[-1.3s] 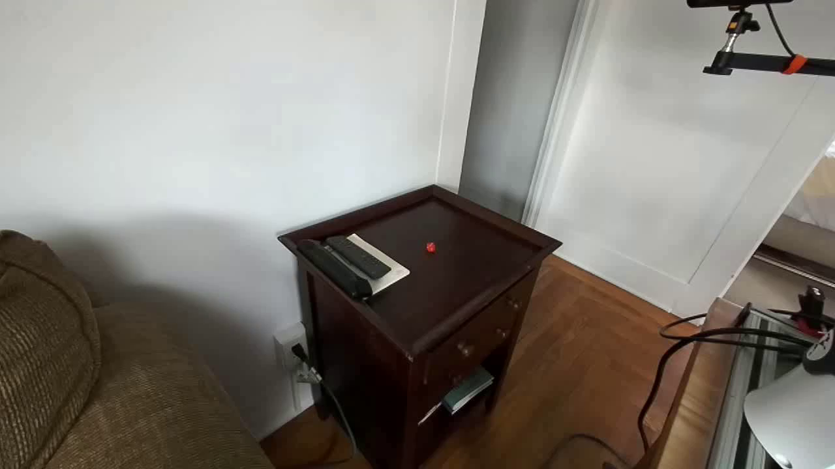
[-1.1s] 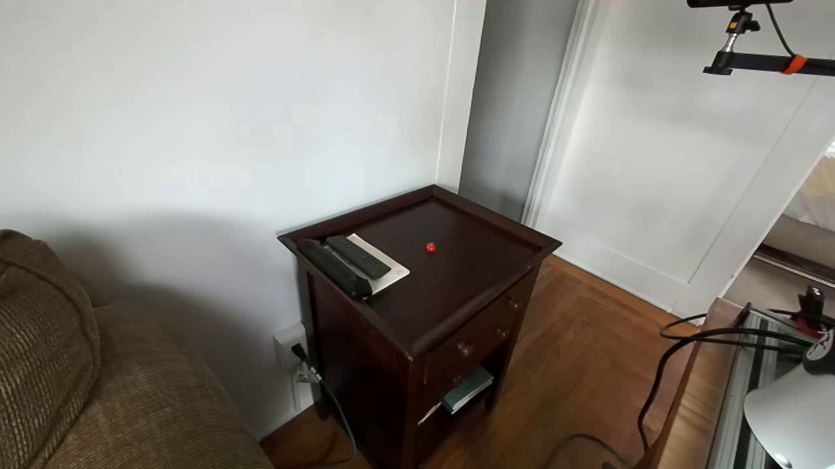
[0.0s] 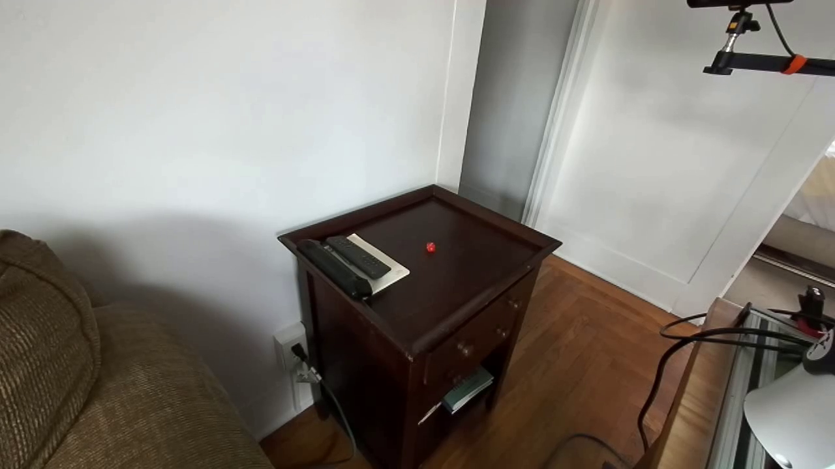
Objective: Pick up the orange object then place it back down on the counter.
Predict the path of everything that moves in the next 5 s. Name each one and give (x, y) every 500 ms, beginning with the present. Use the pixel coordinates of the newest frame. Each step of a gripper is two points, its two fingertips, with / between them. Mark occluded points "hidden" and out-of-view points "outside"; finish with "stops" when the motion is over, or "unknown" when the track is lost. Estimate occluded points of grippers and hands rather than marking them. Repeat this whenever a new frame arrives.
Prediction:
gripper: outside (555, 30)/(503, 32) (554, 26)/(501, 27) (545, 60)/(495, 62) (510, 122)/(466, 124) (495, 162)/(455, 164) (492, 165)/(452, 167) (496, 179)/(458, 181) (483, 206)/(446, 209) (467, 227)/(430, 228) (458, 235)/(422, 235)

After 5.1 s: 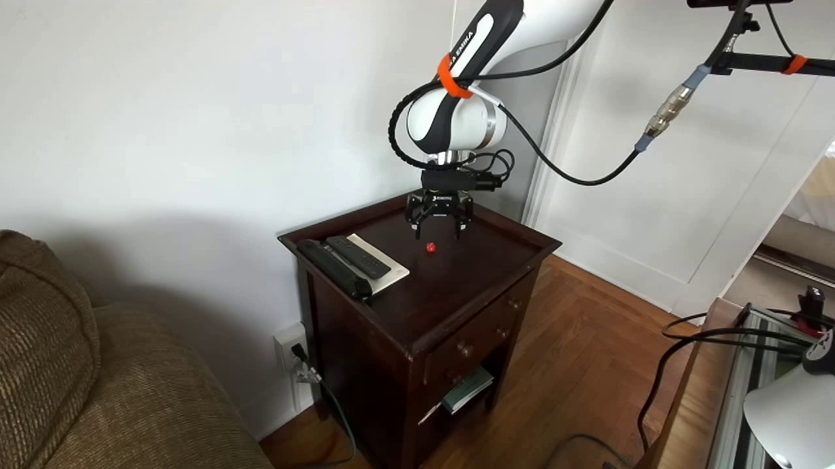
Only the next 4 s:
small orange die: (431, 248) (431, 248) (431, 248) (427, 231) (425, 211) (430, 175) (435, 166) (409, 210) (386, 248)
gripper: (457, 237)/(421, 238) (453, 242)/(419, 243) (440, 246)/(427, 247) (436, 243)/(429, 243) (428, 209)/(421, 209) (434, 171)/(427, 171) (447, 155)/(435, 156) (462, 150)/(428, 153) (466, 150)/(428, 152)

